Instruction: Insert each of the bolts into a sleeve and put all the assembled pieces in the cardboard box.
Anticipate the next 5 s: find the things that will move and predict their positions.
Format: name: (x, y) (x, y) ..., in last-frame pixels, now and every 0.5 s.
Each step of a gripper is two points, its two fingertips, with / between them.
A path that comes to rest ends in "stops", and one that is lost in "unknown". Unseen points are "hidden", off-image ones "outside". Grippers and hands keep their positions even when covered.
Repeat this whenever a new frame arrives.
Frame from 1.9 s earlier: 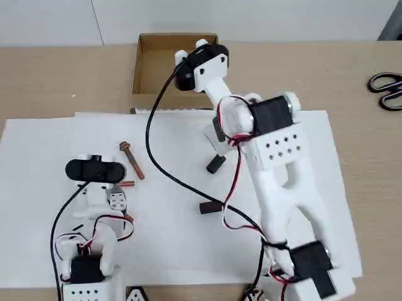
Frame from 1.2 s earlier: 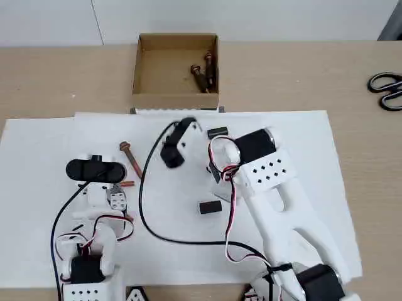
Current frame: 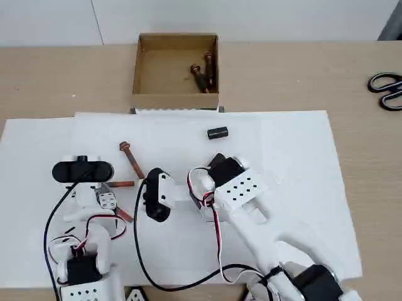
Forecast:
left gripper: (94, 172)/(100, 172) (94, 172)/(100, 172) (94, 172)/(100, 172) (94, 172)/(100, 172) (92, 171)/(99, 171) (87, 162)/(97, 162) (80, 149)/(95, 147) (90, 148)/(108, 144) (104, 150)/(125, 143) (112, 153)/(133, 145) (120, 155)/(134, 150)
right gripper: (209, 214)/(210, 195) (210, 213)/(209, 198) (209, 210)/(208, 198) (212, 191)/(214, 181) (247, 161)/(255, 155) (276, 166)/(287, 163) (300, 196)/(312, 196) (306, 204)/(317, 203) stops

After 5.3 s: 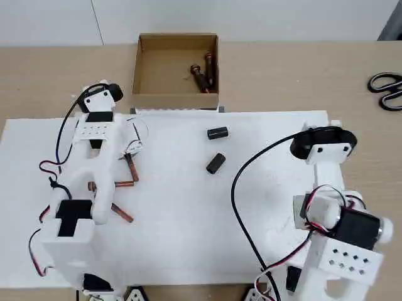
copper bolt: (130, 162) (134, 152) (134, 154) (134, 159) (139, 162) (153, 160) (168, 163) (176, 167) (181, 171) (184, 175) (186, 179)
black sleeve: hidden hidden hidden hidden hidden (202, 183) (193, 190) (192, 191) hidden hidden hidden
left gripper: (123, 154)/(131, 151) (128, 144)/(136, 141) (128, 145)/(137, 144) (126, 149)/(136, 147) (128, 152)/(139, 150) (142, 152)/(154, 149) (157, 154)/(169, 151) (165, 156)/(177, 154) (172, 160)/(184, 158) (176, 164)/(188, 163) (178, 169)/(191, 168)
right gripper: (306, 206)/(318, 206) (313, 201)/(325, 201) (312, 196)/(325, 196) (290, 185)/(303, 183) (235, 177)/(247, 171) (196, 186)/(207, 178) (188, 195)/(199, 186) (187, 196)/(197, 187) (187, 196)/(198, 187) (187, 195)/(197, 186) (187, 187)/(198, 178)

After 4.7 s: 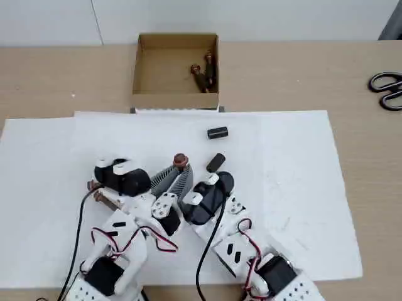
copper bolt: (185, 176) (187, 181) (199, 186) (211, 181) (223, 176) (222, 140) (219, 97) (217, 71) hidden (190, 77) hidden
left gripper: (177, 166)/(189, 164) (179, 172)/(193, 170) (184, 173)/(208, 174) (158, 170)/(177, 170) (133, 167)/(147, 166) (127, 166)/(140, 165) (126, 165)/(139, 165) (126, 164)/(138, 164) (123, 164)/(136, 164) (120, 163)/(133, 163) (120, 163)/(133, 163)
right gripper: (187, 194)/(197, 186) (188, 182)/(199, 173) (191, 181)/(203, 171) (203, 178)/(215, 169) (215, 175)/(227, 168) (216, 141)/(227, 135) (214, 99)/(225, 93) (205, 72)/(215, 66) (191, 74)/(200, 67) (187, 83)/(197, 74) (191, 87)/(204, 76)

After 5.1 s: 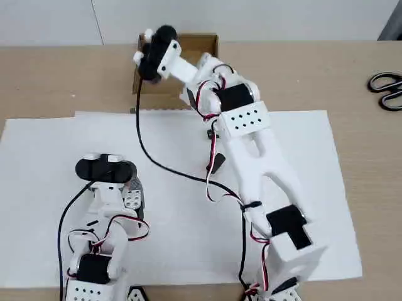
left gripper: (120, 163)/(133, 163) (107, 162)/(119, 161) (94, 161)/(106, 159) (94, 161)/(106, 159) (94, 161)/(106, 159) (93, 161)/(106, 159) (93, 162)/(106, 160) (92, 162)/(106, 160) (92, 164)/(107, 161) (92, 168)/(110, 163) (92, 172)/(113, 164)
right gripper: (192, 88)/(205, 76) (198, 111)/(214, 103) (203, 134)/(222, 130) (205, 143)/(221, 143) (207, 152)/(221, 156) (212, 158)/(224, 165) (232, 149)/(243, 157) (251, 140)/(262, 148) (272, 136)/(282, 144) (295, 148)/(305, 156) (319, 160)/(328, 169)

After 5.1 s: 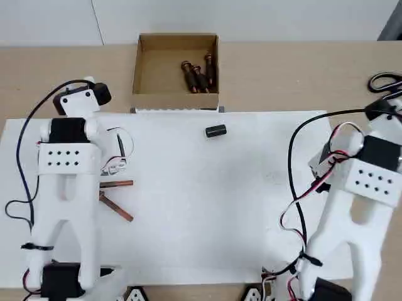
copper bolt: (114, 206) (114, 206) (114, 206) (113, 207) (113, 208) (112, 208) (109, 214) (109, 214) (109, 214) (112, 191) (116, 177)
left gripper: (92, 173)/(114, 164) (92, 199)/(111, 186) (96, 207)/(113, 192) (97, 209)/(115, 193) (95, 212)/(113, 196) (93, 214)/(111, 198) (97, 210)/(105, 203) (97, 210)/(105, 204) (97, 210)/(105, 203) (102, 185)/(110, 180) (106, 169)/(116, 164)
right gripper: (323, 162)/(332, 172) (318, 175)/(327, 185) (313, 185)/(322, 194) (313, 185)/(322, 194) (313, 185)/(322, 194) (313, 185)/(322, 194) (313, 185)/(322, 194) (313, 185)/(322, 194) (313, 185)/(322, 194) (319, 179)/(329, 187) (312, 176)/(322, 182)

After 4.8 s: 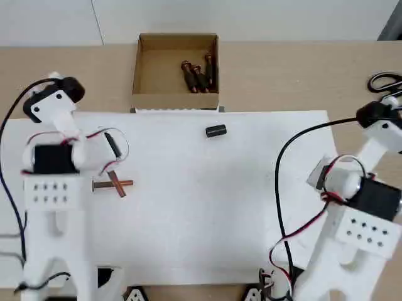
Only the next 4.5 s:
copper bolt: (114, 177) (119, 175) (124, 173) (136, 169) (158, 161) (165, 165) (172, 170) (176, 174) (183, 177) (187, 199)
left gripper: (105, 170)/(114, 166) (109, 167)/(119, 163) (113, 164)/(124, 160) (124, 159)/(136, 155) (145, 151)/(159, 146) (152, 154)/(166, 150) (159, 157)/(173, 154) (162, 161)/(177, 158) (170, 166)/(184, 163) (178, 189)/(190, 190)
right gripper: (322, 175)/(332, 183) (296, 177)/(307, 181) (269, 180)/(281, 178) (236, 186)/(247, 180) (192, 198)/(202, 189) (190, 199)/(200, 190) (189, 199)/(199, 190) (188, 199)/(199, 191) (188, 199)/(199, 191) (185, 202)/(195, 193)

